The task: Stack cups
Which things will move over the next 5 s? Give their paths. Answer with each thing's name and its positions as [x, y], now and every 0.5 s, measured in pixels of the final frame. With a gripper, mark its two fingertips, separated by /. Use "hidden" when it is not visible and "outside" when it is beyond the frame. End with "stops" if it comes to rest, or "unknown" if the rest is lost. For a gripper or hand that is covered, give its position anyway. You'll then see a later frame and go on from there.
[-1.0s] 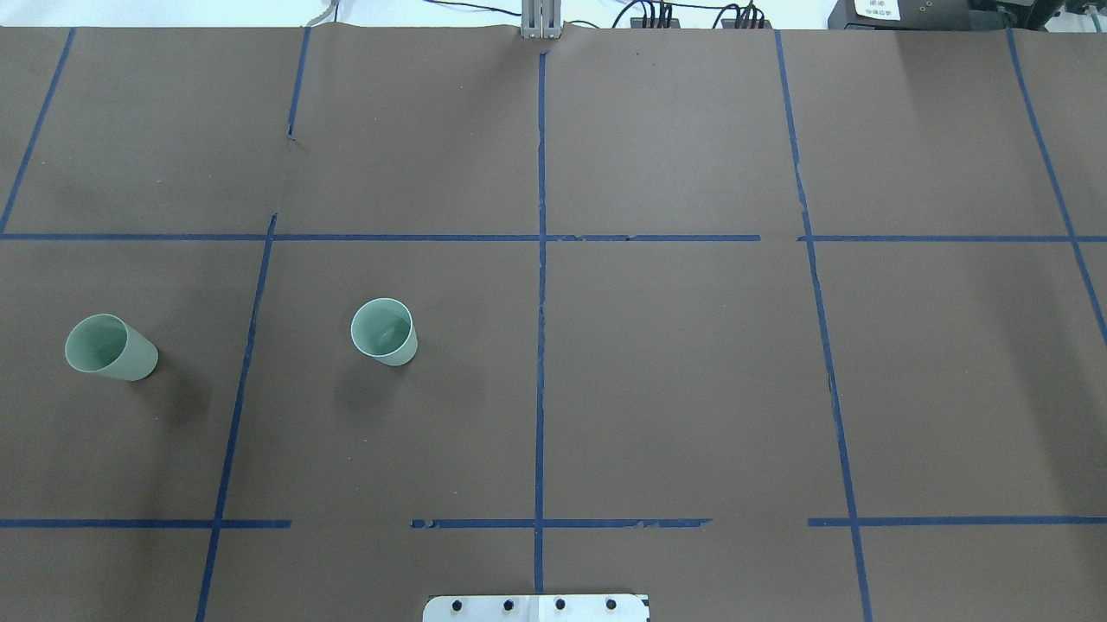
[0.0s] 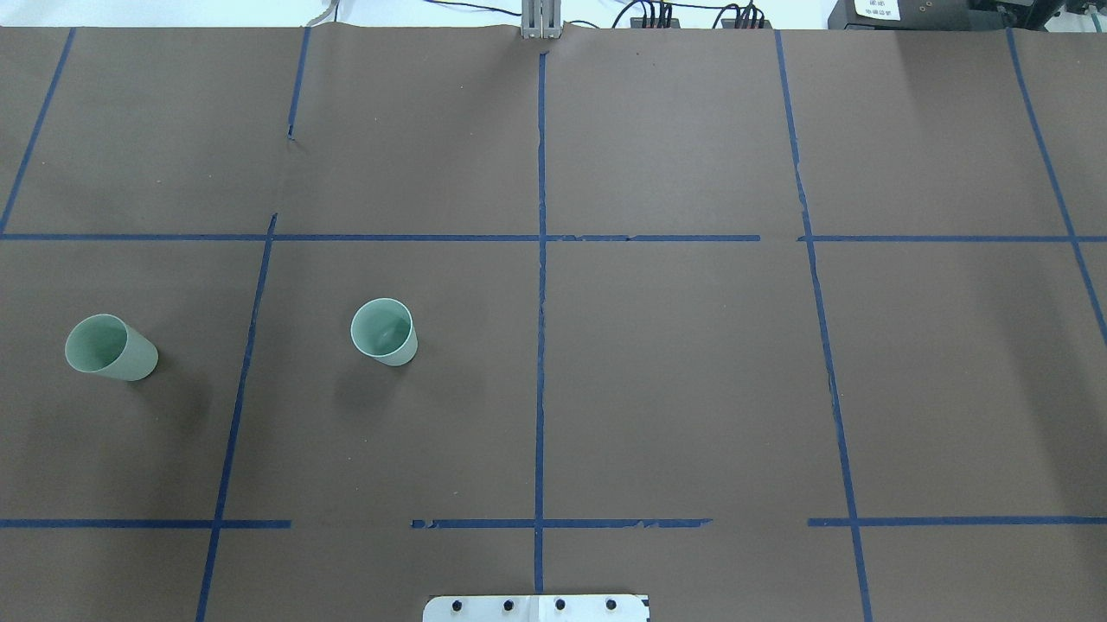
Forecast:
pale green cup: [111, 347] [111, 347] [111, 347] [112, 346] [119, 341] [147, 315] [240, 242] [322, 266] [364, 295] [374, 315] [379, 327]
robot's left gripper: outside outside [6, 313]/[71, 307] [33, 339]/[97, 330] [79, 339]/[88, 337] [105, 315]/[107, 315] [201, 244]/[203, 244] [294, 262]/[295, 261] [332, 302]/[334, 302] [334, 312]/[337, 311] [298, 309]/[350, 291]

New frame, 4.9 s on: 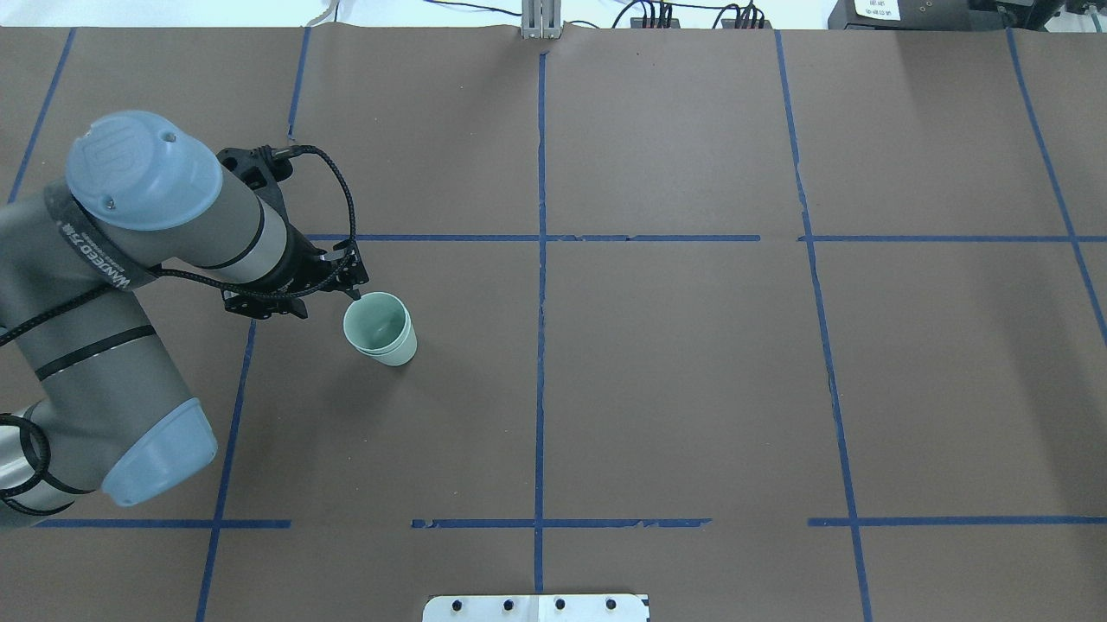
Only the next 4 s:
robot's left gripper: [306, 309]/[351, 293] [211, 301]/[286, 288] outside/[41, 279] outside outside stops

